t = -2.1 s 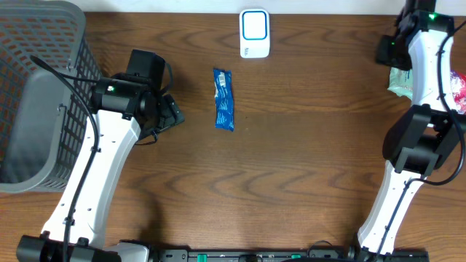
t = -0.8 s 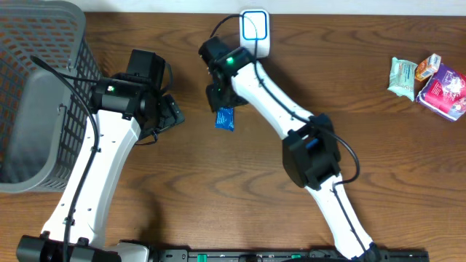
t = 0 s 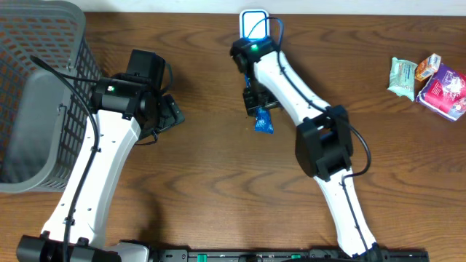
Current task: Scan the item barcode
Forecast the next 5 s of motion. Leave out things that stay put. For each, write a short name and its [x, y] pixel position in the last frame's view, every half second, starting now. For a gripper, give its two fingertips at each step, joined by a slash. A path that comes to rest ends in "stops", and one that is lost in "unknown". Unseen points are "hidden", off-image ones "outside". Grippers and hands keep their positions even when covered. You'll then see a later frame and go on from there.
blue Oreo pack: [258, 103] [258, 103] [258, 103] [259, 103] [256, 103] [258, 107] [268, 111] [270, 111] [270, 111] [268, 109] [261, 85]
right gripper: [252, 106]/[264, 103] [244, 104]/[267, 96] [233, 106]/[246, 98] [239, 114]/[253, 102] [249, 102]/[260, 99] [252, 104]/[258, 100] [283, 104]/[290, 109] [277, 104]/[291, 106] [261, 106]/[281, 99] [261, 108]/[273, 102] [254, 85]/[264, 79]

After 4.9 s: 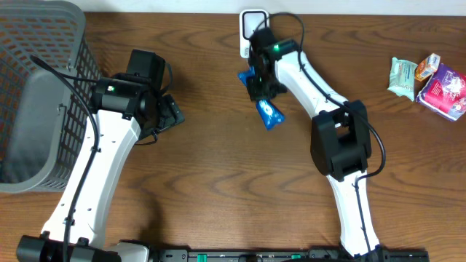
blue Oreo pack: [261, 98] [257, 33] [260, 39] [268, 41] [337, 49] [390, 74] hidden hidden hidden [399, 86] [399, 86]
right gripper: [255, 97]/[267, 92] [253, 36]/[256, 28] [255, 41]/[259, 33] [263, 41]/[268, 35] [332, 45]/[338, 40] [390, 64]/[396, 57] [390, 81]/[404, 75] [370, 93]/[400, 91] [351, 106]/[397, 108] [364, 188]/[412, 196] [359, 214]/[406, 218]

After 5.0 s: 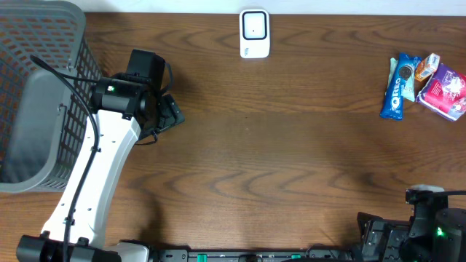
right gripper: [359, 214]/[406, 218] [352, 184]/[402, 180] [345, 160]/[398, 149] [342, 155]/[391, 146] [339, 150]/[385, 142] [336, 150]/[381, 143] [331, 151]/[375, 144] stops

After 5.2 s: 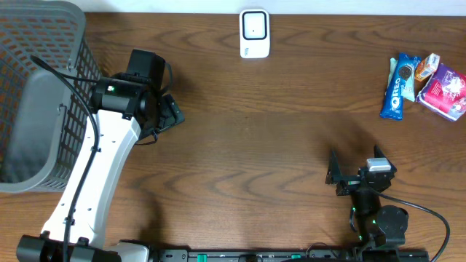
left gripper: [141, 125]/[172, 111] [132, 141]/[172, 129] [124, 145]/[168, 140] [118, 143]/[162, 144] [113, 140]/[157, 140] [122, 145]/[165, 148] [119, 146]/[161, 148] stops

